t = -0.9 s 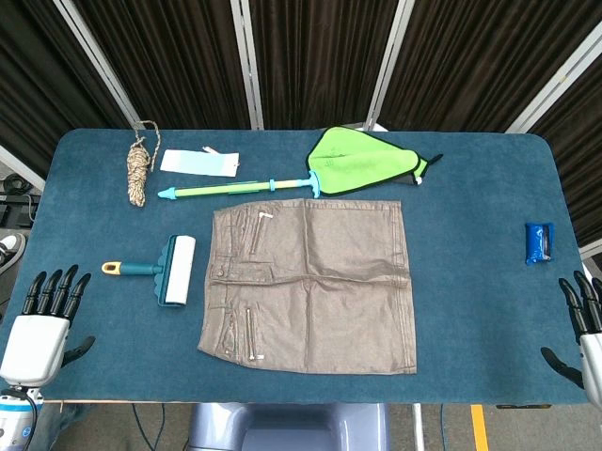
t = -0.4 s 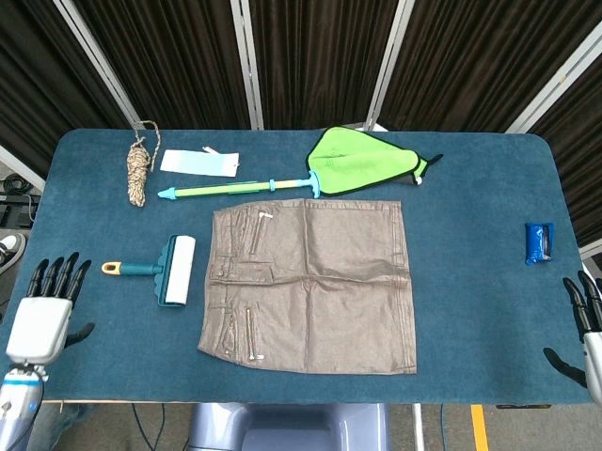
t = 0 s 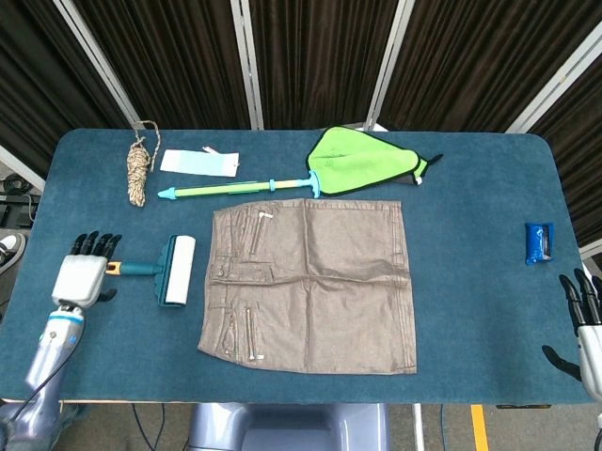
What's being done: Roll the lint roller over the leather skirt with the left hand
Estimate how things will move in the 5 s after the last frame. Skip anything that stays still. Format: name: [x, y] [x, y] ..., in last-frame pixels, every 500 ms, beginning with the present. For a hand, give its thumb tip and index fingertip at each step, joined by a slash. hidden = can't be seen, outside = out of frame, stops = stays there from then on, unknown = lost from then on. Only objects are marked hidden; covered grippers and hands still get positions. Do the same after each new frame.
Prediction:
teal lint roller: [158, 270] [158, 270] [158, 270] [158, 270] [161, 270] [168, 263] [210, 260] [274, 280] [291, 295] [266, 284] [227, 267]
left robot hand: [116, 290]/[120, 236] [131, 274]/[139, 240] [138, 276]/[148, 248] [144, 276]/[153, 255] [150, 275]/[157, 259] [154, 271]/[162, 255] [194, 267]/[205, 249] [263, 286]/[276, 267] [284, 299]/[298, 281] [257, 289]/[272, 272] [219, 273]/[232, 256]
right robot hand: [544, 348]/[561, 276] [543, 350]/[559, 277] [544, 350]/[558, 277] [543, 351]/[557, 279] [542, 352]/[556, 279] [541, 352]/[556, 280] [546, 349]/[565, 276] [556, 344]/[580, 272] [562, 342]/[587, 270] [559, 343]/[584, 270] [553, 343]/[576, 271]

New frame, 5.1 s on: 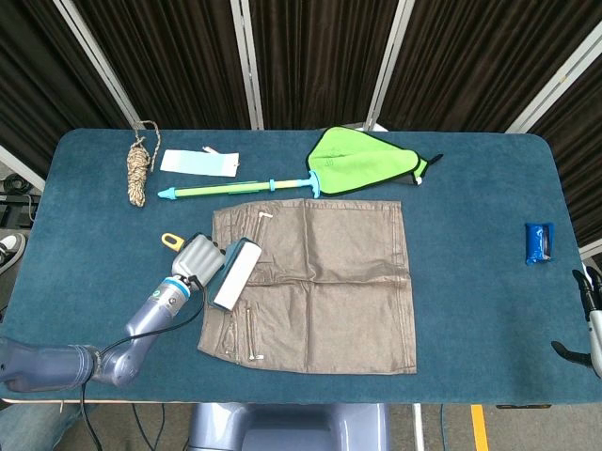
teal lint roller: [218, 264] [244, 271] [281, 291] [297, 301] [288, 293] [230, 264] [235, 266] [279, 291] [290, 299] [257, 278] [211, 265]
left robot hand: [211, 270]/[224, 253] [236, 276]/[251, 260] [274, 295]/[288, 280] [290, 305]/[305, 290] [280, 298]/[295, 283] [223, 269]/[237, 253] [228, 271]/[242, 255] [271, 295]/[286, 280] [283, 302]/[298, 287] [250, 283]/[265, 268] [205, 270]/[218, 255]
right robot hand: [552, 343]/[574, 272] [555, 342]/[578, 270] [560, 343]/[585, 270] [563, 341]/[590, 269] [566, 342]/[594, 270] [565, 342]/[593, 270] [565, 340]/[593, 269] [567, 341]/[595, 269] [568, 341]/[597, 269] [566, 342]/[594, 270] [560, 345]/[584, 272]

